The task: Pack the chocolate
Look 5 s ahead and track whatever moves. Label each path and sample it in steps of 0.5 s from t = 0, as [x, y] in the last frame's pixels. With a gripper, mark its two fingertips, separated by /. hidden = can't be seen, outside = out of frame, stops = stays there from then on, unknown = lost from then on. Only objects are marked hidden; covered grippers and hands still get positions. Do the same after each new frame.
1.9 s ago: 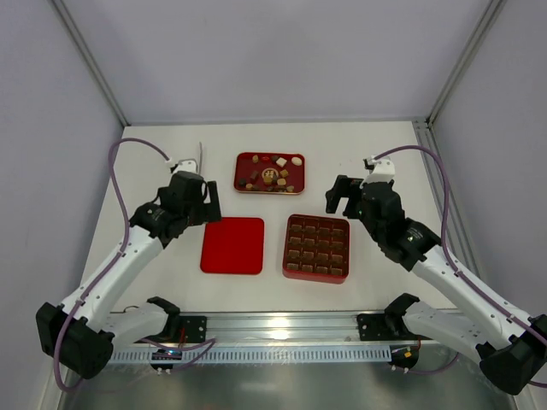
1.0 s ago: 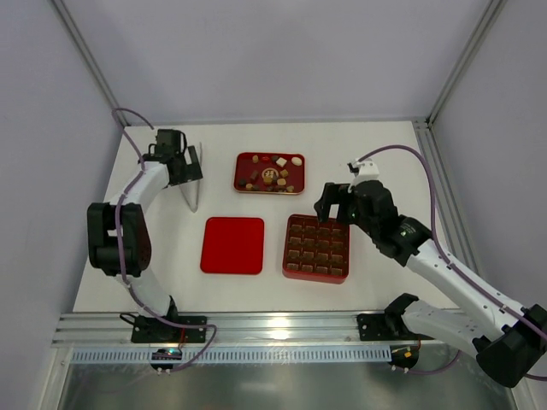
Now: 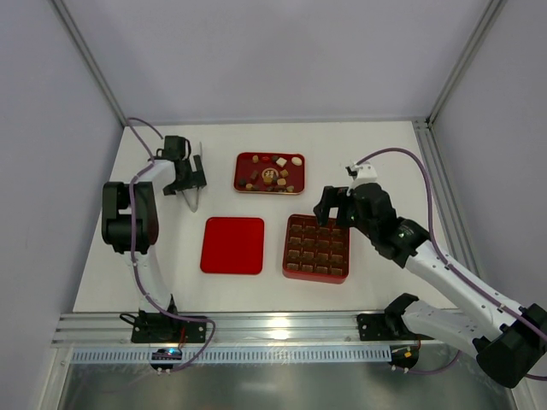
metal tongs: [193, 177] [192, 177] [191, 177] [187, 171] [187, 162] [203, 161] [234, 171] [242, 176] [245, 181] [246, 180] [250, 173]
robot's left gripper: [177, 193]/[201, 187] [180, 189]/[202, 184] [183, 190]/[198, 187] [182, 183]/[192, 181] [182, 176]/[193, 173] [204, 169]/[215, 168] [231, 181]/[241, 182] [238, 184]/[249, 186] [240, 188]/[250, 190] [243, 186]/[249, 188] [247, 177]/[253, 178]

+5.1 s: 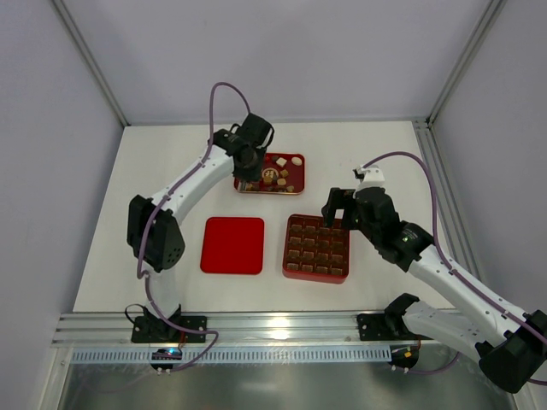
metal tongs: [250, 172] [268, 192] [279, 224] [279, 232] [280, 235] [281, 236] [281, 235] [283, 226] [282, 205] [276, 187] [272, 176]
robot's left gripper: [249, 179]/[255, 181] [263, 195]/[269, 197] [274, 226]/[281, 229] [275, 235]/[281, 238] [276, 237]/[282, 240] [276, 238]/[283, 242] [275, 237]/[283, 242] [278, 232]/[287, 236] [268, 189]/[278, 192] [264, 178]/[273, 181] [265, 182]/[273, 186]

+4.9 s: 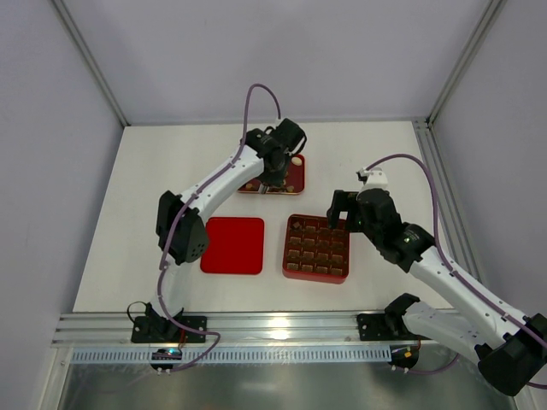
metal tongs: [272, 175] [272, 177] [272, 180] [272, 176] [271, 174] [282, 196] [295, 226] [297, 233] [295, 231] [294, 229] [290, 219]
robot's left gripper: [265, 182]/[273, 185] [264, 183]/[272, 186] [264, 187]/[272, 190] [264, 186]/[270, 189] [265, 181]/[271, 183] [276, 205]/[282, 207] [290, 230]/[296, 233] [292, 235]/[298, 238] [289, 237]/[298, 242] [289, 236]/[299, 241] [281, 220]/[291, 224]
robot's right gripper: [329, 212]/[360, 212] [330, 213]/[360, 213] [330, 213]/[361, 213] [330, 213]/[361, 213] [332, 213]/[362, 213] [336, 210]/[368, 211] stops

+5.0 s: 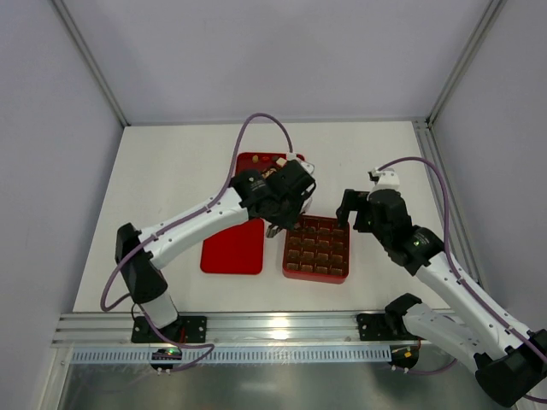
metal tongs: [289, 217] [273, 187] [268, 170] [273, 172] [274, 174] [274, 174] [274, 171] [274, 172] [277, 173] stops
robot's left gripper: [281, 219]/[291, 223] [256, 179]/[266, 181] [263, 180]/[272, 182] [267, 179]/[276, 181] [269, 179]/[278, 181] [270, 180]/[279, 182] [271, 177]/[280, 179] [272, 177]/[281, 180] [275, 180]/[284, 182] stops

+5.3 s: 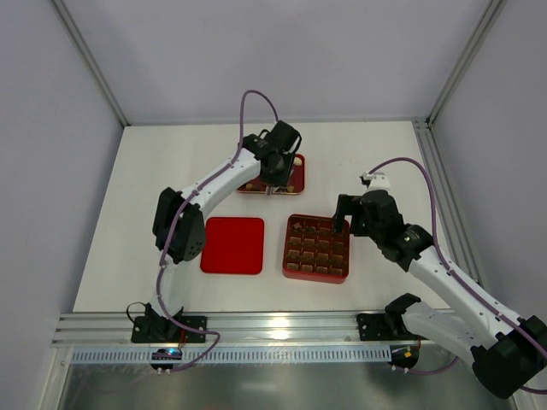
metal tongs: [278, 178] [278, 178] [279, 177] [280, 177] [279, 180] [278, 176] [276, 173] [274, 170] [267, 165] [263, 162] [262, 162]
robot's left gripper: [274, 184]/[283, 186] [273, 185]/[282, 188] [275, 183]/[285, 185] [275, 185]/[285, 187] [276, 186]/[283, 188] [275, 185]/[281, 187] [273, 181]/[279, 182] [266, 177]/[275, 180] [254, 171]/[264, 174] stops

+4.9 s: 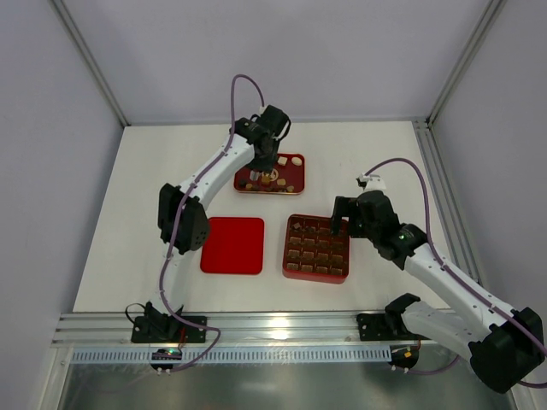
metal tongs: [262, 161] [262, 164] [262, 166] [262, 166] [262, 167] [259, 163] [260, 167] [278, 196] [297, 228] [308, 238] [310, 240]
robot's left gripper: [253, 169]/[264, 172] [255, 171]/[264, 173] [256, 173]/[264, 175] [257, 173]/[264, 174] [255, 175]/[261, 176] [254, 172]/[260, 173] [255, 176]/[262, 178] [272, 200]/[278, 202] [292, 232]/[298, 235] [303, 243]/[309, 247] [303, 243]/[311, 248]
robot's right gripper: [331, 221]/[361, 222] [332, 221]/[361, 222] [332, 221]/[362, 221] [333, 221]/[363, 221] [333, 221]/[363, 221] [333, 221]/[363, 221] [332, 220]/[362, 220] [338, 206]/[368, 209] [349, 203]/[379, 209] stops

